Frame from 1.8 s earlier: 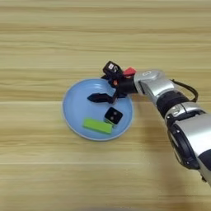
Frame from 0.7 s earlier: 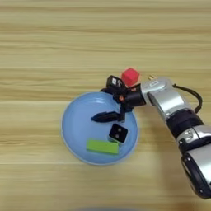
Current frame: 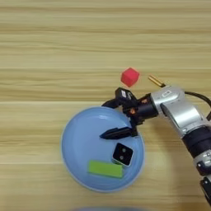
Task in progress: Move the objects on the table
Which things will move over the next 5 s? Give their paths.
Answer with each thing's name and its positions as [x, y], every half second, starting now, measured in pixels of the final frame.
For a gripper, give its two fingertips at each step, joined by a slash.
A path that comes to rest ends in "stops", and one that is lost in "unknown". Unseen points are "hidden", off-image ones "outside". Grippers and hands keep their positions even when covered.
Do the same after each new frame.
blue round plate: [103, 149] [103, 151] [103, 151] [103, 151] [104, 150] [111, 136] [117, 132] [121, 126] [123, 122] stops
green rectangular block: [105, 169] [106, 171] [106, 171] [106, 171] [105, 170] [102, 153] [106, 148] [108, 138] [109, 133] stops
black and silver cube: [123, 155] [123, 157] [123, 157] [123, 157] [123, 156] [124, 149] [128, 146] [129, 141] [129, 137] stops
black robot gripper: [100, 136]/[101, 107] [99, 135]/[100, 107] [96, 123]/[100, 97] [105, 113]/[111, 87] [113, 116]/[119, 90] [124, 120]/[128, 92] [135, 110]/[140, 83] [144, 105]/[149, 78] [146, 103]/[152, 77] [139, 87]/[147, 60] [138, 101]/[142, 70]

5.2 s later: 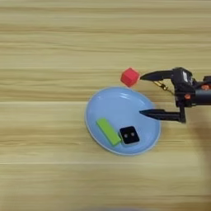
black and silver cube: [129, 136] [129, 136] [129, 135] [128, 131] [127, 125] [127, 114] [131, 93] [140, 82] [150, 87] [160, 92] [161, 94]
black robot gripper: [139, 112]/[140, 78] [138, 136]/[131, 102] [132, 145]/[123, 112] [126, 141]/[119, 114] [125, 135]/[119, 115] [126, 124]/[121, 106] [128, 101]/[127, 86] [136, 88]/[137, 75] [145, 93]/[148, 80] [155, 97]/[158, 85] [152, 98]/[157, 81]

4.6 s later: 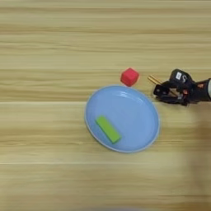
blue round plate: [123, 119] [121, 119] [119, 119] [119, 119] [119, 119] [119, 119] [125, 124] [129, 127] [130, 125] [131, 125] [132, 125]
green rectangular block: [108, 130] [107, 130] [105, 131] [105, 131] [105, 131] [105, 131] [106, 126] [108, 122] [108, 120] [112, 115] [123, 98]
black robot gripper: [156, 98]/[160, 85] [151, 98]/[156, 81] [146, 97]/[153, 76] [137, 83]/[146, 58] [122, 95]/[126, 64] [115, 130]/[112, 96] [106, 135]/[105, 103] [100, 138]/[99, 108] [101, 135]/[100, 107] [104, 131]/[104, 103] [114, 112]/[118, 86]

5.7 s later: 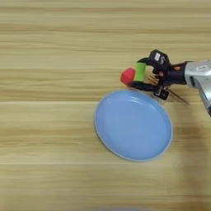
green rectangular block: [140, 73] [157, 70] [174, 68] [181, 71] [180, 77] [180, 84] [180, 87] [181, 90] stops
black robot gripper: [129, 84]/[136, 62] [144, 81]/[155, 60] [159, 77]/[173, 58] [165, 79]/[181, 61] [165, 85]/[181, 67] [165, 91]/[182, 74] [164, 93]/[181, 74] [162, 91]/[179, 71] [159, 76]/[179, 59] [167, 53]/[194, 42] [174, 29]/[209, 25]

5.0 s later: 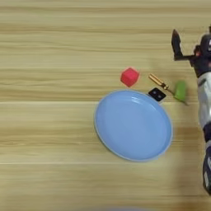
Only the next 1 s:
black robot gripper: [174, 29]/[209, 25] [162, 47]/[198, 44] [148, 42]/[184, 39]

